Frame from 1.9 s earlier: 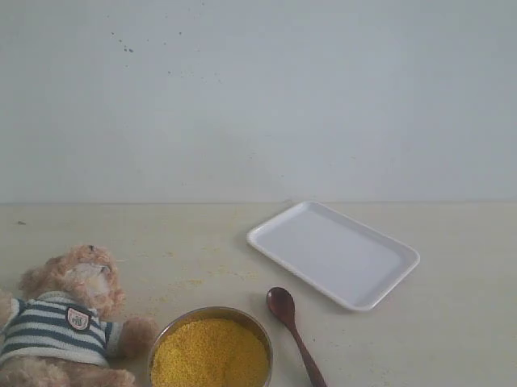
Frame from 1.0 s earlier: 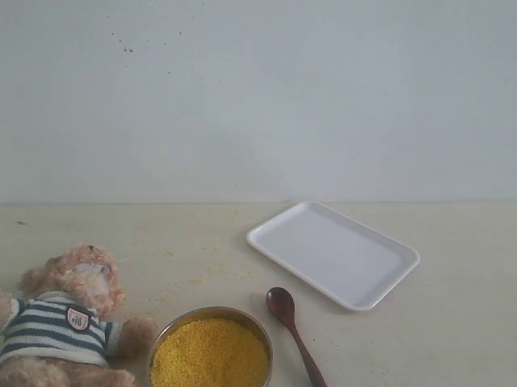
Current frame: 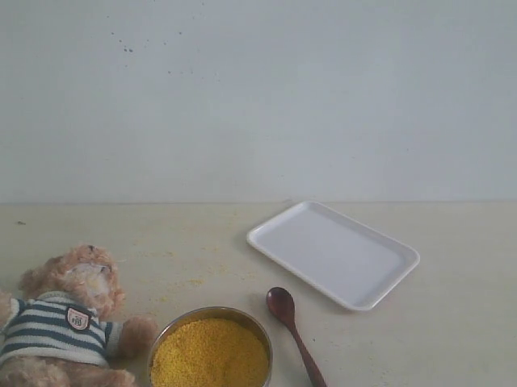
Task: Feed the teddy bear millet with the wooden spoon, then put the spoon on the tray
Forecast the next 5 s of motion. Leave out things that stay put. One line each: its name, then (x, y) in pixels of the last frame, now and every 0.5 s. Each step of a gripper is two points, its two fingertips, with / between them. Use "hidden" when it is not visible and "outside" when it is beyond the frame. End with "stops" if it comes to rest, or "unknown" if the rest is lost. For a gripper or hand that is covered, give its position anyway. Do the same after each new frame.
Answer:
teddy bear in striped sweater: (69, 327) (69, 327) (69, 327) (69, 328) (68, 323) (55, 279) (50, 264) (59, 265) (70, 259) (75, 245) (80, 232)
robot's left gripper: outside outside outside/(61, 313) outside/(71, 329) (35, 337)/(72, 327) (33, 285)/(63, 280) (12, 223)/(44, 219) (23, 253)/(54, 244) (58, 238)/(85, 227) (133, 205)/(145, 190) (82, 219)/(91, 204)

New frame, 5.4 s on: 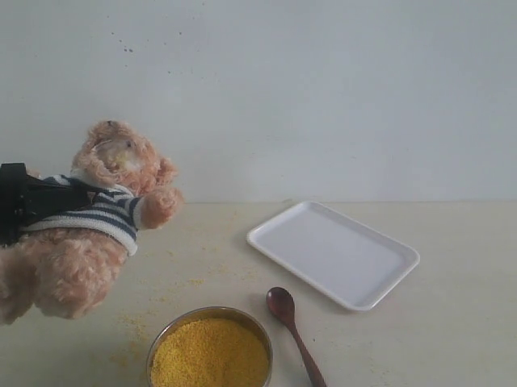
teddy bear in striped sweater: (84, 221) (84, 219) (84, 229) (84, 231) (84, 234) (83, 236) (82, 239) (78, 247) stops
dark wooden spoon: (300, 341) (300, 341) (300, 341) (300, 341) (300, 341) (300, 341) (300, 341) (300, 341) (300, 341) (302, 342) (314, 323)
robot's left gripper: (83, 214)/(91, 199) (85, 213)/(92, 197) (86, 220)/(93, 205) (86, 224)/(94, 208) (86, 226)/(94, 211) (87, 227)/(94, 212) (82, 231)/(92, 216) (79, 236)/(90, 222) stops
robot's right gripper: outside outside outside outside outside (463, 297)/(464, 297) (322, 361)/(346, 339) (302, 369)/(341, 340) outside/(345, 373) outside/(333, 380) (318, 374)/(330, 366)

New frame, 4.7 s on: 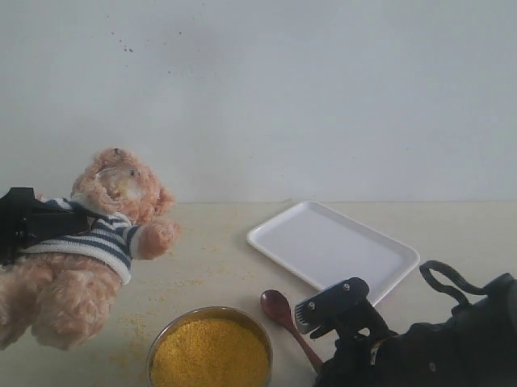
teddy bear in striped sweater: (78, 249) (78, 249) (77, 250) (76, 252) (76, 253) (76, 252) (77, 251) (77, 253) (78, 272) (83, 304) (77, 324)
dark wooden spoon: (303, 343) (322, 310) (329, 306) (311, 352) (254, 345) (250, 363) (247, 353) (256, 347) (259, 320) (273, 318) (270, 315)
robot's left gripper: (79, 237)/(90, 224) (79, 237)/(90, 224) (79, 237)/(90, 224) (76, 241)/(88, 227) (75, 242)/(87, 229) (75, 241)/(87, 228) (78, 239)/(89, 226) (78, 239)/(89, 226) (81, 260)/(92, 245) (92, 297)/(100, 277) (56, 329)/(73, 311)
robot's right gripper: outside/(333, 380) (339, 352)/(351, 346) (373, 335)/(383, 326) (371, 381)/(379, 364) (296, 334)/(294, 314) (295, 356)/(293, 336) (311, 372)/(313, 353) (303, 365)/(306, 347) (313, 337)/(320, 323) (334, 342)/(340, 327) (328, 337)/(334, 322)

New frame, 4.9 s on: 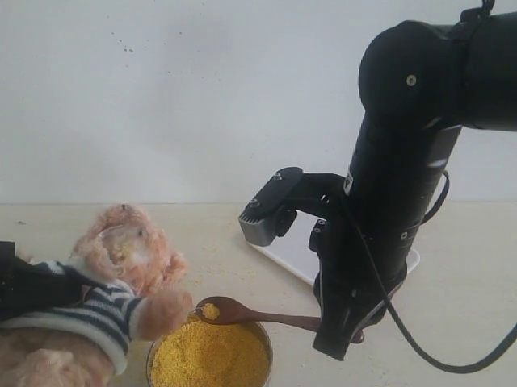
teddy bear in striped sweater: (78, 316) (74, 356) (76, 358) (77, 355) stops
dark wooden spoon: (271, 318) (266, 305) (241, 296) (196, 275) (158, 268) (163, 275) (171, 283) (166, 286) (153, 275) (151, 251) (213, 253)
robot's left gripper: (71, 310)/(84, 292) (48, 366)/(68, 347) (52, 370)/(71, 348) (53, 366)/(72, 344) (57, 366)/(74, 343) stops
robot's right gripper: (332, 341)/(338, 326) (323, 331)/(330, 317) (296, 326)/(305, 313) (253, 310)/(262, 296) (222, 295)/(229, 278) (214, 291)/(221, 273) (238, 302)/(242, 284) (219, 315)/(224, 297) (232, 291)/(235, 273) (214, 269)/(217, 250) (265, 292)/(273, 275)

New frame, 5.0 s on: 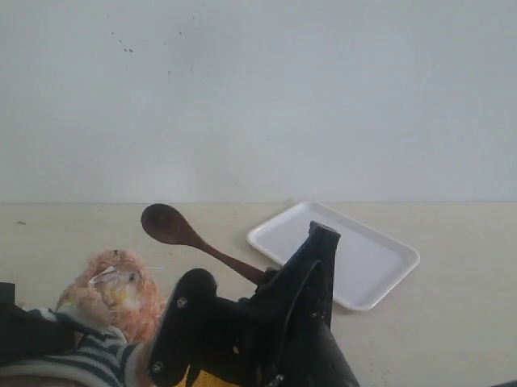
teddy bear in striped sweater: (78, 353) (77, 339) (72, 292) (66, 285) (63, 281) (63, 281) (63, 281) (63, 282) (64, 282) (65, 283) (69, 306)
dark wooden spoon: (213, 253) (252, 238) (278, 251) (248, 300) (235, 335) (246, 349) (251, 351) (254, 345) (255, 339) (257, 332) (259, 319)
robot's left gripper: (59, 363)/(76, 341) (62, 347)/(78, 323) (57, 280)/(71, 259) (44, 277)/(60, 257) (43, 278)/(59, 258) (43, 278)/(59, 258) (43, 277)/(59, 258) (42, 277)/(59, 259) (42, 277)/(59, 259) (46, 275)/(62, 257) (59, 292)/(74, 274)
robot's right gripper: (265, 292)/(273, 275) (299, 280)/(309, 264) (340, 271)/(350, 255) (309, 289)/(312, 272) (304, 330)/(304, 312) (309, 347)/(309, 328) (306, 354)/(305, 335) (308, 365)/(307, 346) (320, 335)/(318, 317) (318, 331)/(316, 314) (321, 343)/(323, 327)

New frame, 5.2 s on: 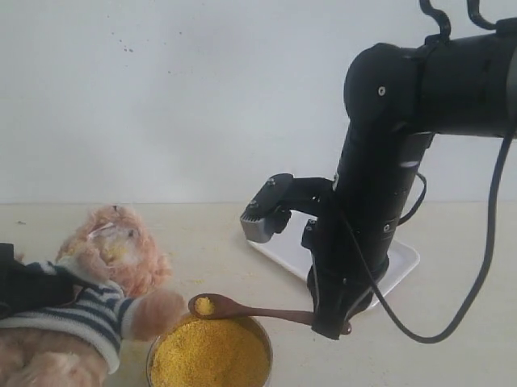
teddy bear in striped sweater: (71, 318) (63, 340) (62, 345) (59, 339) (59, 339) (59, 339) (61, 339) (64, 338) (65, 336) (65, 334) (65, 331)
dark wooden spoon: (260, 313) (244, 314) (234, 310) (218, 304) (169, 274) (202, 297) (193, 270) (171, 246) (165, 244) (165, 252) (153, 251)
robot's left gripper: (60, 310)/(75, 293) (31, 346)/(51, 329) (28, 352)/(49, 335) (24, 343)/(45, 327) (24, 343)/(46, 327) (24, 343)/(46, 327) (25, 344)/(47, 328) (29, 342)/(50, 326) (32, 341)/(52, 325) (33, 339)/(52, 322) (34, 336)/(53, 319)
robot's right gripper: (323, 332)/(327, 319) (308, 337)/(313, 324) (293, 338)/(300, 327) (272, 340)/(282, 330) (209, 320)/(220, 309) (253, 330)/(262, 317) (267, 292)/(276, 280) (208, 283)/(218, 269) (208, 268)/(217, 252) (225, 292)/(231, 275) (211, 272)/(217, 256)

